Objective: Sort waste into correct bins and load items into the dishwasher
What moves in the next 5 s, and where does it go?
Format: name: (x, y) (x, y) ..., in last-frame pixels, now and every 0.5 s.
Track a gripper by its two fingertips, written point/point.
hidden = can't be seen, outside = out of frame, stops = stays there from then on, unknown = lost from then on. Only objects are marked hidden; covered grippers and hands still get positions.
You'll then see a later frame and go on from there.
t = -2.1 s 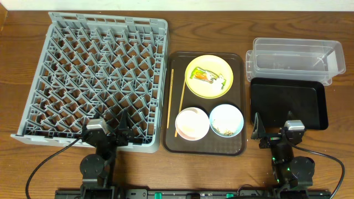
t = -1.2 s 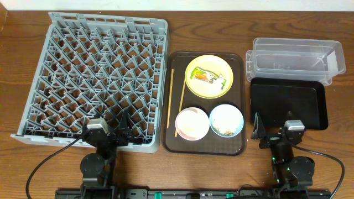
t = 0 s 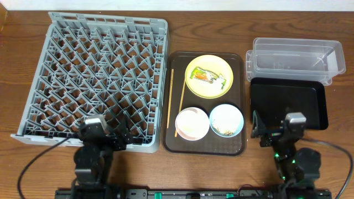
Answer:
crumpled white tissue: (217, 83) (217, 83) (217, 83) (217, 83) hidden hidden hidden hidden (280, 70) stops
yellow plate: (209, 76) (209, 76) (209, 76) (209, 76) (209, 76) (209, 76) (209, 76) (209, 76) (209, 76) (210, 74) (211, 69)
robot's left gripper: (100, 119)/(126, 116) (95, 126)/(123, 120) stops
robot's right gripper: (255, 112)/(284, 110) (245, 89)/(273, 85) (234, 62)/(258, 56) (211, 76)/(229, 73) (215, 85)/(218, 85) (245, 49)/(245, 49) (289, 47)/(296, 49) (248, 50)/(270, 42) (211, 88)/(217, 69) (204, 99)/(209, 77) (209, 89)/(212, 79)

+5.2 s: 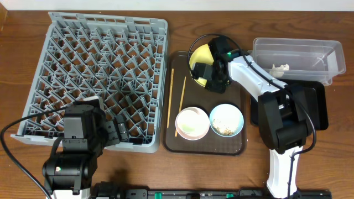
green and orange snack wrapper: hidden (210, 70) (212, 71) (212, 74) (215, 78) (258, 63) (280, 58) (276, 58) (273, 57) stops
robot's right gripper: (210, 90)/(213, 80) (211, 98)/(213, 92) (205, 73)/(214, 54) (206, 82)/(213, 65) (215, 81)/(215, 81) (242, 49)/(242, 49) (293, 47)/(294, 48) (282, 44)/(295, 58) (252, 76)/(272, 80) (222, 118)/(237, 110) (211, 133)/(220, 125)

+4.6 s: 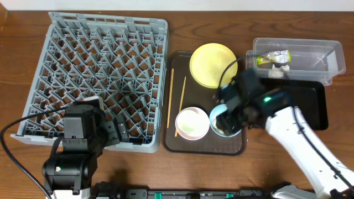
light blue bowl: (226, 120) hidden hidden hidden (254, 90) (260, 98) (262, 99) (279, 96) (293, 95) (272, 91) (261, 84)
rice and food scraps: (226, 124) hidden hidden hidden hidden (267, 106) (270, 109) (274, 109) (280, 108) (283, 109) (284, 108)
robot's right gripper: (218, 126)/(231, 118) (211, 134)/(220, 126) (215, 133)/(216, 133) (216, 115)/(216, 115) (248, 86)/(248, 86) (258, 93)/(258, 93) (263, 91)/(263, 91) (285, 88)/(285, 88) (307, 89)/(307, 89) (275, 85)/(275, 85) (259, 81)/(259, 81)

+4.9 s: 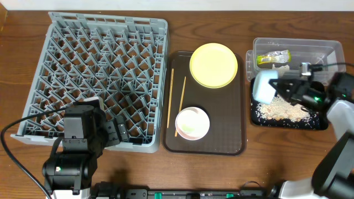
yellow plate: (213, 65) (213, 65) (213, 65) (212, 67) (211, 72) stops
light blue bowl: (265, 87) (244, 74) (222, 62) (215, 67) (211, 74) (209, 77) stops
white cup: (190, 122) (190, 122) (190, 122) (190, 122) (190, 122) (190, 122) (192, 118) (196, 108) (198, 92) (190, 92) (188, 91)
robot's left gripper: (96, 125)/(124, 120) (96, 125)/(124, 120) (96, 126)/(124, 120) (96, 127)/(124, 121) (96, 127)/(124, 121) (96, 127)/(124, 121) (96, 127)/(124, 121) (99, 124)/(126, 118) (141, 95)/(159, 93) (168, 89)/(171, 86) (189, 95)/(190, 96)
robot's right gripper: (269, 81)/(269, 81) (223, 71)/(223, 71) (205, 71)/(205, 71) (201, 82)/(201, 82) (195, 87)/(205, 79) (196, 106)/(205, 100) (194, 124)/(201, 120) (204, 105)/(204, 105) (207, 88)/(207, 88) (194, 85)/(194, 85) (193, 83)/(193, 83)

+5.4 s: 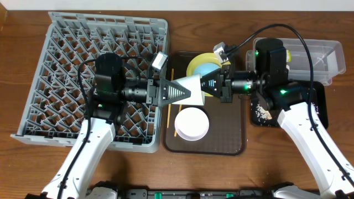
white cup: (188, 91) (190, 90) (163, 88) (136, 87) (120, 86) hidden (111, 111) stops
robot's left gripper: (189, 94)/(190, 94) (190, 91)/(191, 94) (184, 81)/(188, 86) (145, 87)/(159, 87) (102, 104)/(119, 100) (104, 109)/(120, 106) (102, 113)/(118, 109) (97, 115)/(114, 110) (100, 116)/(116, 112) (98, 119)/(120, 112) (131, 99)/(155, 99)
robot's right gripper: (193, 84)/(193, 84) (194, 88)/(195, 86) (208, 94)/(212, 92) (225, 103)/(232, 102) (245, 107)/(255, 104) (248, 106)/(259, 103) (248, 106)/(259, 103) (248, 106)/(259, 104) (248, 106)/(259, 104) (248, 106)/(259, 104) (262, 104)/(285, 106)

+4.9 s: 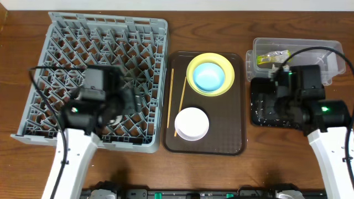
pale pink bowl: (192, 124) (192, 124) (192, 124) (192, 123) hidden (136, 72) (125, 69) (121, 69) (121, 69) (119, 71) (117, 75)
robot's left gripper: (119, 100)/(142, 97) (182, 108)/(202, 117) (200, 130)/(209, 135) (204, 131)/(205, 132) (177, 87)/(177, 87) (132, 60)/(132, 60) (118, 61)/(118, 61) (118, 61)/(118, 61) (117, 62)/(117, 61) (104, 64)/(105, 63) (96, 72)/(100, 64)
robot's right gripper: (257, 104)/(279, 105) (270, 104)/(295, 110) (270, 105)/(295, 111) stops

